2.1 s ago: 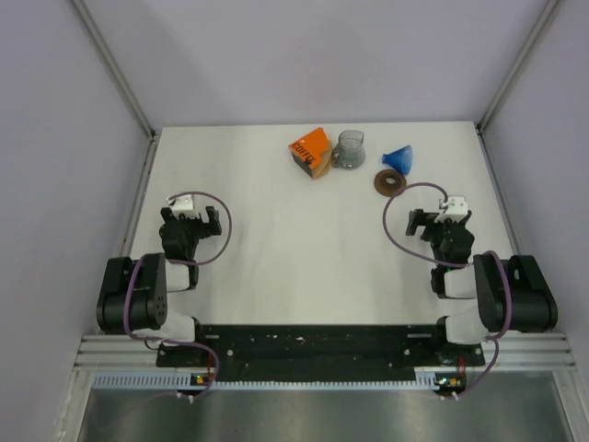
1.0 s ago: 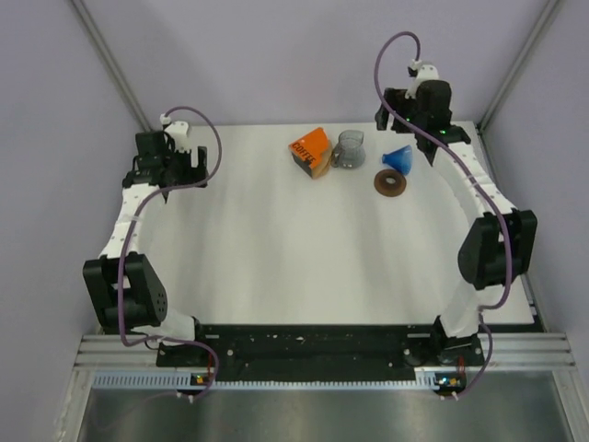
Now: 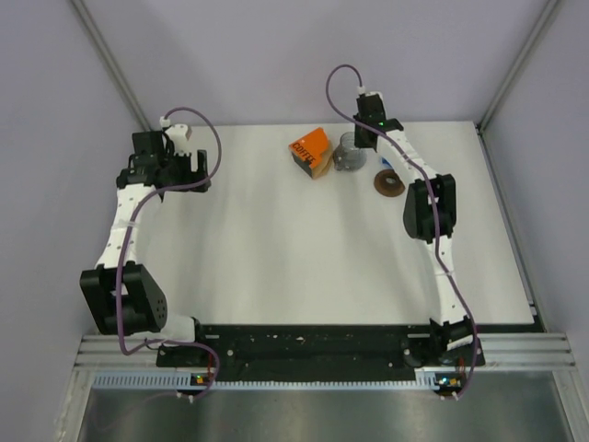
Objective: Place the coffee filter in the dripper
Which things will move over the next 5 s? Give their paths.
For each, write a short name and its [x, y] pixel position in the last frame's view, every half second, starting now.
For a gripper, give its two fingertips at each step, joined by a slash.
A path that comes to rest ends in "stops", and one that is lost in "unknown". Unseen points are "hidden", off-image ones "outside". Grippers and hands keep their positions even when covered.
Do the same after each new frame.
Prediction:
glass coffee carafe: [350, 153] [345, 177] [313, 222] [308, 232] [304, 241] stops
brown wooden ring: [389, 182] [389, 182] [389, 182] [389, 182] [389, 182] [389, 182] [389, 182] [389, 182] [389, 182] [380, 176] [345, 166]
blue cone dripper: [399, 159] [399, 159] [399, 159] [399, 159] [399, 159] [399, 159] [399, 159] hidden [399, 159] [396, 164] [387, 171]
robot's left gripper: [182, 181]/[209, 183] [180, 182]/[208, 185] [182, 184]/[210, 187] [181, 183]/[209, 187] [181, 184]/[209, 188] [182, 184]/[209, 188] [183, 185]/[210, 190] [183, 187]/[211, 191] [183, 187]/[211, 191] [185, 188]/[212, 192] [224, 162]/[249, 169]
robot's right gripper: [360, 144]/[363, 144] [363, 161]/[364, 161] [309, 204]/[310, 203] [300, 226]/[300, 225] [295, 227]/[297, 211] [326, 166]/[352, 146] [388, 169]/[405, 169] [392, 175]/[405, 175] [396, 181]/[398, 181] [393, 190]/[393, 190] [344, 153]/[344, 153]

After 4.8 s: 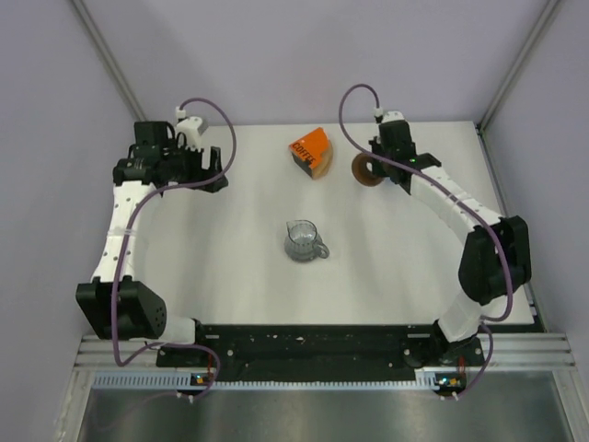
brown wooden ring: [369, 168] [298, 160] [291, 163] [282, 168] hidden [278, 207] [289, 205] [289, 206] [288, 206] [309, 202] [302, 216]
blue cone dripper: [394, 170] [374, 171] [366, 170] [366, 171] [376, 176] hidden [399, 161] [397, 166] hidden hidden hidden
robot's left gripper: [201, 176]/[227, 182] [259, 166]/[276, 166] [273, 168]/[282, 167] [275, 167]/[277, 167] [262, 180]/[264, 183] [276, 209]/[275, 212] [287, 211]/[285, 212] [286, 212]/[284, 214] [284, 211]/[281, 213] [247, 184]/[246, 216] [184, 193]/[207, 215]
robot's right gripper: [376, 166]/[377, 165] [305, 155]/[306, 155] [297, 157]/[298, 156] [287, 164]/[298, 156] [317, 147]/[346, 134] [313, 173]/[338, 157] [294, 199]/[313, 183] [291, 199]/[304, 188] [298, 196]/[300, 194] [319, 194]/[324, 191] [311, 208]/[316, 205]

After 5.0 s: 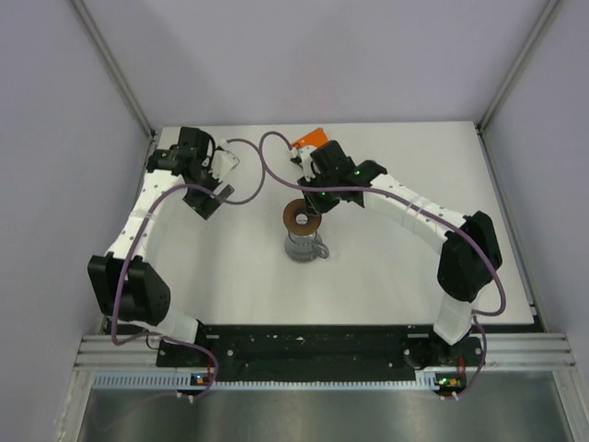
brown wooden ring: [302, 217] [303, 227] stops
blue cone dripper: hidden [390, 172] hidden [397, 167] [387, 162] [380, 156] [371, 159] [329, 161] [299, 196] [297, 196] [283, 198]
robot's left gripper: [183, 195]/[206, 215] [191, 207]/[216, 220] [196, 208]/[221, 219] [202, 208]/[226, 219] [205, 204]/[229, 214] [206, 202]/[230, 212] [217, 180]/[242, 187] [240, 158]/[266, 171] [264, 168]/[287, 188] [285, 189]/[285, 189] [265, 190]/[265, 190]
robot's right gripper: [310, 210]/[315, 207] [308, 223]/[314, 219] [306, 205]/[325, 192] [385, 145]/[413, 149] [379, 164]/[388, 167] [374, 157]/[375, 158] [366, 162]/[367, 161] [323, 179]/[323, 178] [306, 203]/[306, 202] [303, 206]/[303, 205] [284, 208]/[300, 173]

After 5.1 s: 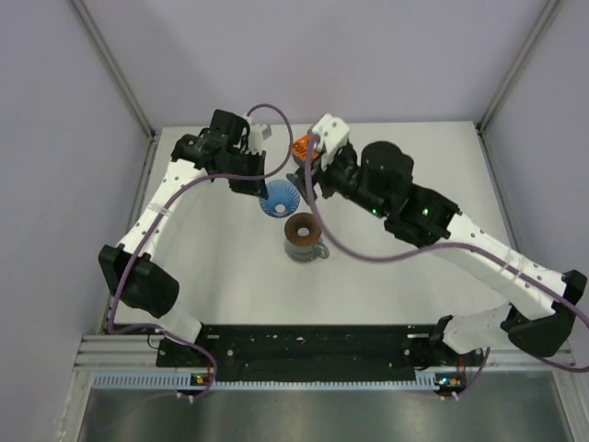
blue cone dripper: [280, 199] [285, 204] [290, 209] [298, 214] [300, 217] stops
robot's left gripper: [267, 196]/[267, 196] [274, 203]/[274, 203] [278, 209]/[278, 209] [286, 214]/[286, 214] [288, 216]/[288, 216] [289, 220]/[289, 220] [290, 221]/[290, 221] [290, 221]/[290, 221] [286, 208]/[296, 210] [258, 184]/[273, 185] [242, 186]/[258, 186]
robot's right gripper: [288, 175]/[311, 149] [292, 196]/[306, 190] [302, 201]/[303, 201] [312, 208]/[312, 208] [314, 211]/[315, 211] [314, 215]/[315, 214] [313, 215]/[314, 215] [313, 214]/[314, 214] [311, 214]/[318, 212] [320, 166]/[340, 162] [338, 136]/[350, 144]

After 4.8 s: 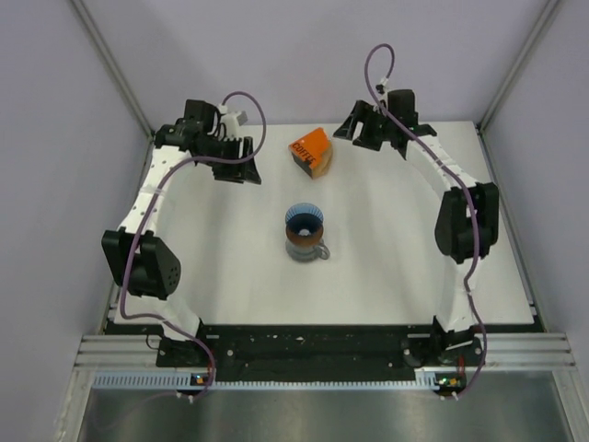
brown paper coffee filter: [318, 158] [318, 158] [318, 158] [318, 158] [318, 158] [318, 158] [318, 158] [318, 158] [320, 161] [329, 158] [348, 140]
robot's left gripper: [244, 181]/[260, 181] [241, 187]/[257, 186] [242, 187]/[257, 186] [242, 187]/[257, 186] [242, 186]/[257, 186] [242, 186]/[257, 186] [242, 186]/[257, 186] [242, 186]/[257, 185] [242, 186]/[257, 186] [241, 186]/[256, 185] [236, 172]/[252, 174]
robot's right gripper: [334, 135]/[352, 142] [333, 147]/[341, 154] [324, 162]/[329, 168] [321, 162]/[324, 165] [324, 160]/[329, 165] [324, 153]/[328, 157] [322, 159]/[325, 163] [320, 163]/[321, 165] [324, 166]/[324, 166] [336, 150]/[336, 151] [349, 143]/[350, 143]

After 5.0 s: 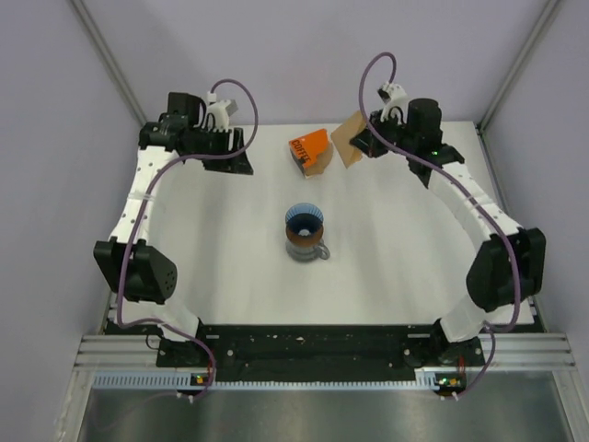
brown paper coffee filter: [349, 139] [306, 175] [301, 189] [296, 203] [290, 193] [284, 173] [280, 158] [290, 166] [300, 175] [305, 194] [303, 206]
robot's left gripper: [235, 170]/[252, 171] [228, 147]/[249, 152] [271, 160]/[290, 183] [284, 189]/[296, 203] [281, 185]/[281, 185] [266, 161]/[266, 161] [267, 159]/[267, 159] [265, 155]/[265, 155] [278, 167]/[283, 169] [291, 184]/[297, 187] [288, 204]/[288, 204]
robot's right gripper: [349, 141]/[350, 141] [320, 184]/[320, 183] [309, 210]/[309, 209] [307, 210]/[306, 210] [305, 224]/[304, 196] [310, 160]/[338, 153] [279, 156]/[299, 160] [288, 162]/[291, 163] [308, 175]/[308, 175] [315, 192]/[316, 192] [316, 202]/[317, 201]

